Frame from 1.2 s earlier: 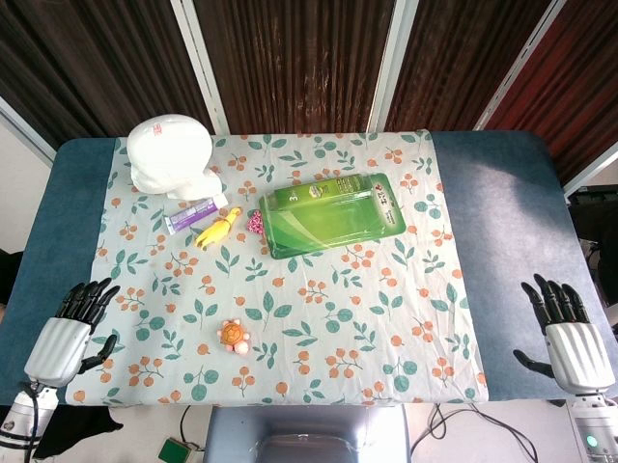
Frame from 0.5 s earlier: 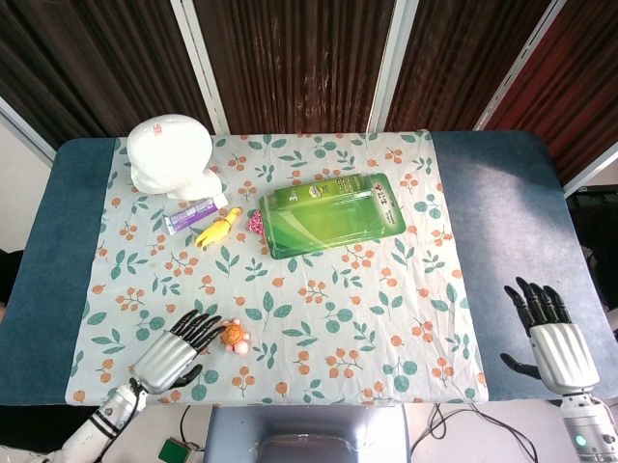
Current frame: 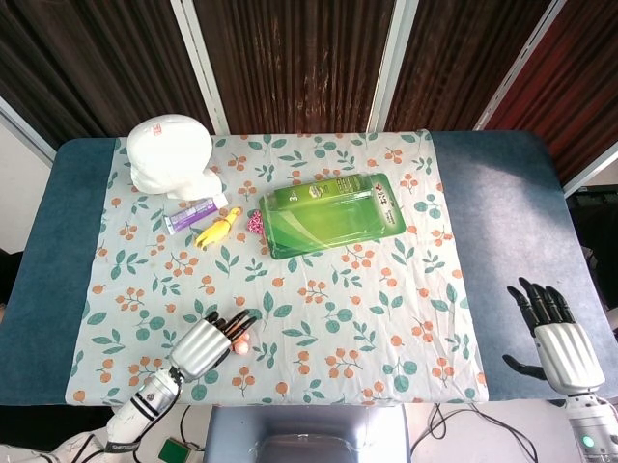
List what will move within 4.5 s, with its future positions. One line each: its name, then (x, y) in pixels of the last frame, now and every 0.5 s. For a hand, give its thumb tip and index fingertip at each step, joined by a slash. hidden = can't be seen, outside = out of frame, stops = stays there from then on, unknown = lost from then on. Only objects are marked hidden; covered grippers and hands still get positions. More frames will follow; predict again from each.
left robot hand: (230, 346)/(256, 318) (238, 345)/(251, 328) (234, 341)/(244, 326) (233, 339)/(244, 321) (229, 341)/(246, 318) (222, 339)/(235, 316) (224, 337)/(233, 319) (223, 337)/(237, 313) (182, 342)/(197, 300) (129, 344)/(132, 295)

